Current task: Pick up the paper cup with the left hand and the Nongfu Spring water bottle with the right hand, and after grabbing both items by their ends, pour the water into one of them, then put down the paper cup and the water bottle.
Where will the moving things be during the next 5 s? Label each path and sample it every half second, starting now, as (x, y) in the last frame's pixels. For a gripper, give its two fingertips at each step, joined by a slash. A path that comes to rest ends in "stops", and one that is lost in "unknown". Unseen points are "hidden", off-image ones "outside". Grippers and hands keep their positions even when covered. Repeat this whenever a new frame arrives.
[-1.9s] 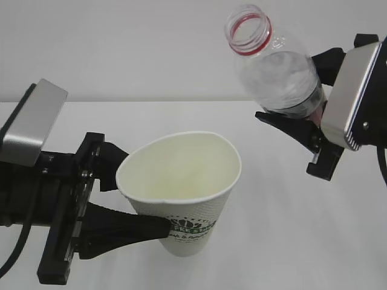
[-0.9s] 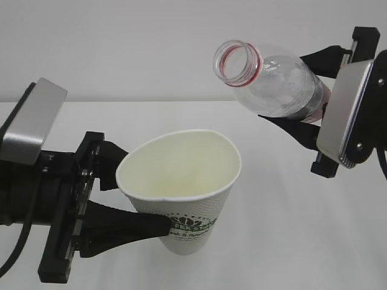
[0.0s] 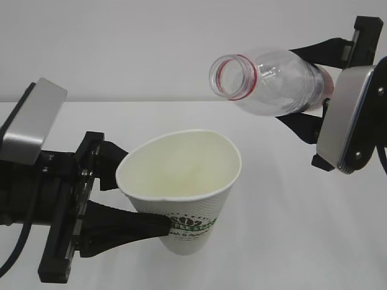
white paper cup: (181, 188) (181, 188) (181, 188) (181, 188) (185, 192) (190, 197) stops
robot's left gripper: (168, 183)/(167, 221) (168, 183)/(167, 221) (168, 183)/(167, 221) (168, 183)/(167, 221) (169, 183)/(167, 221) (178, 194)/(176, 235) (178, 192)/(177, 232) stops
robot's right gripper: (264, 101)/(276, 58) (267, 96)/(279, 53) (268, 95)/(279, 52) (268, 95)/(278, 52) (272, 86)/(283, 43) (273, 82)/(284, 39) (271, 78)/(283, 34) stops

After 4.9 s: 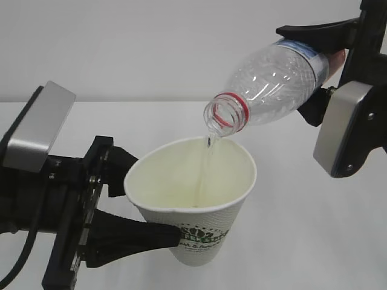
robot's right gripper: (273, 76)/(282, 33) (274, 75)/(283, 32) (274, 75)/(283, 32) (274, 73)/(283, 30) (273, 72)/(283, 28) (273, 71)/(283, 27) (273, 68)/(283, 24) stops

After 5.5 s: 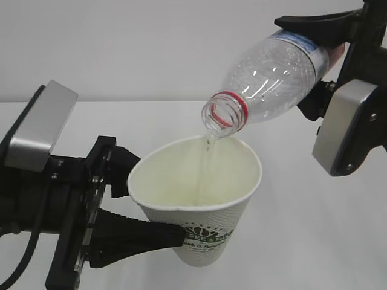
white paper cup: (197, 198) (197, 196) (197, 195) (197, 193) (197, 193) (197, 192) (197, 190) (197, 190) (197, 190) (203, 205) (207, 212)
robot's left gripper: (182, 190)/(181, 230) (182, 190)/(181, 230) (182, 189)/(181, 229) (182, 187)/(182, 227) (182, 187)/(182, 227) (182, 186)/(182, 225) (182, 183)/(182, 222) (182, 183)/(182, 221) (182, 183)/(182, 221) (185, 191)/(185, 232) (191, 202)/(190, 245)

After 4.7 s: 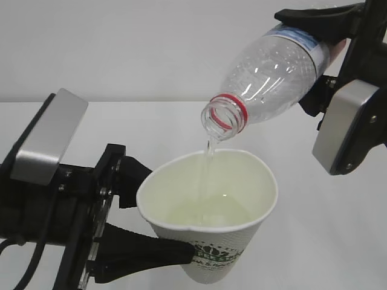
white paper cup: (207, 213) (208, 208) (208, 204) (208, 204) (208, 204) (208, 204) (208, 204) (208, 204) (208, 204) (208, 204) (208, 200)
robot's left gripper: (191, 202)/(190, 245) (191, 199)/(190, 241) (191, 195)/(191, 236) (191, 195)/(191, 236) (191, 195)/(191, 236) (191, 195)/(191, 236) (191, 195)/(191, 235) (191, 195)/(191, 235) (191, 195)/(191, 235) (191, 195)/(191, 235) (191, 193)/(191, 232)

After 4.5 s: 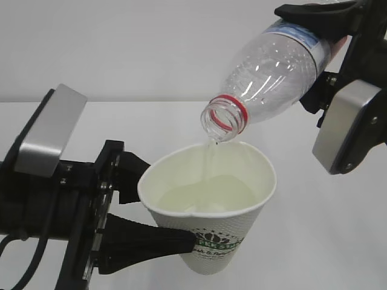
white paper cup: (208, 204) (208, 200) (207, 196) stops
clear plastic water bottle: (282, 68) (282, 66) (283, 64) (283, 63) (283, 58) (286, 48) (290, 36) (298, 24) (305, 18) (311, 14) (312, 14)
robot's left gripper: (191, 195)/(191, 235) (191, 193)/(191, 232) (191, 189)/(192, 228) stops
robot's right gripper: (272, 58)/(282, 13) (273, 55)/(285, 10) (274, 54)/(285, 9) (274, 53)/(285, 8) (272, 53)/(286, 7) (271, 53)/(289, 6) (269, 53)/(291, 6) (267, 53)/(292, 7) (266, 51)/(293, 10) (265, 47)/(294, 14) (263, 48)/(291, 19)

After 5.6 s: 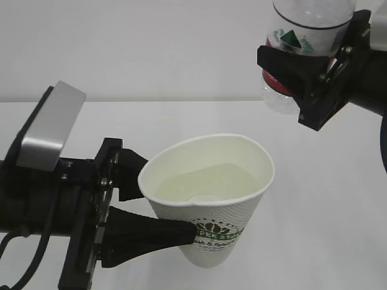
clear plastic water bottle: (311, 17) (302, 34) (306, 36) (316, 37) (321, 47) (323, 59) (327, 63) (331, 67) (365, 65) (370, 71) (363, 77)
robot's right gripper: (264, 54)/(291, 27) (261, 70)/(286, 45) (264, 71)/(290, 53) (281, 59)/(310, 44) (286, 71)/(314, 60) (288, 89)/(316, 82) (293, 94)/(321, 85) (296, 92)/(324, 84) (344, 86)/(374, 81) (342, 84)/(372, 81) (329, 97)/(357, 94)

